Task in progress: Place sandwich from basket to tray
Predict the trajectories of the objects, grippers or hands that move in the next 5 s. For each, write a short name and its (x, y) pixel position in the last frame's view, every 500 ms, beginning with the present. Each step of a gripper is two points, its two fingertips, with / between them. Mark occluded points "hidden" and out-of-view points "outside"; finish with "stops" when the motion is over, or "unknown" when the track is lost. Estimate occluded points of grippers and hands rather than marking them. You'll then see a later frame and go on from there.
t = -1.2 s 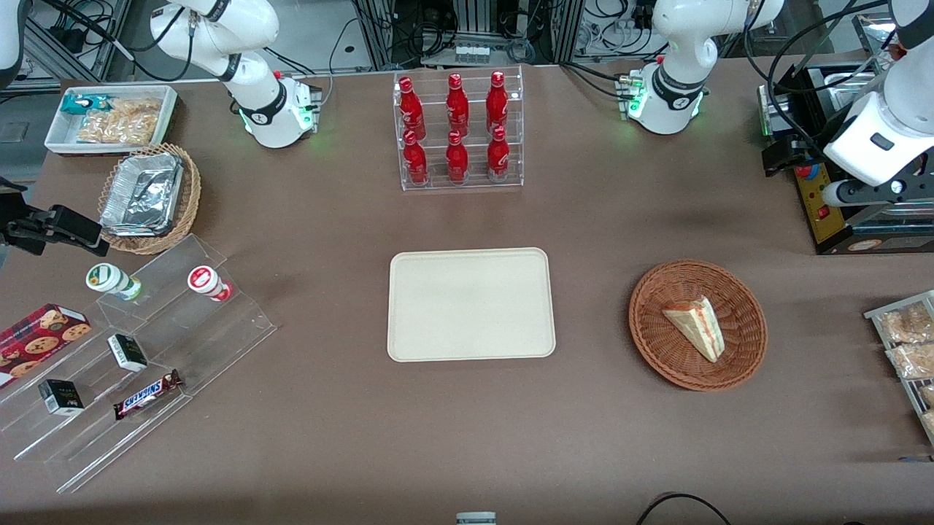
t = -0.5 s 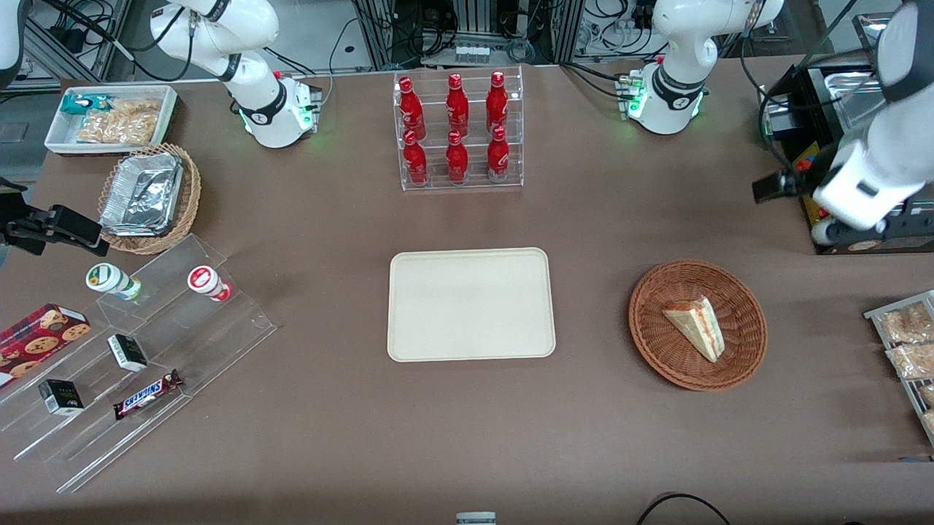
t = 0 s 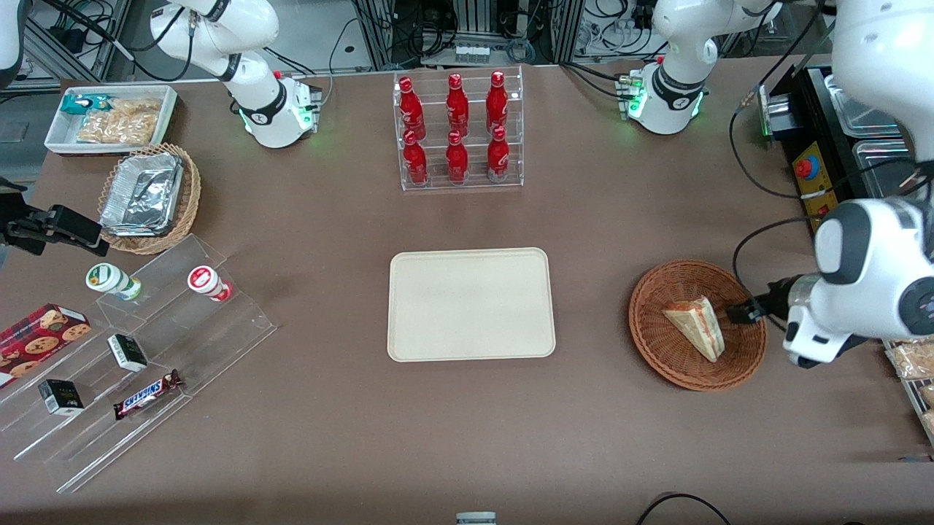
triangular sandwich: (696, 325) (696, 325) (696, 322) (696, 319) (690, 324) (677, 324) (627, 319) (508, 303) hidden (479, 303) (479, 303)
gripper: (729, 307)/(768, 288) (703, 328)/(734, 304) (691, 334)/(721, 309) (700, 341)/(729, 314) (683, 335)/(710, 308) (686, 328)/(696, 319) (618, 311)/(625, 309) (492, 285)/(499, 284) (476, 292)/(487, 290) (488, 321)/(528, 310) (630, 312)/(678, 299)

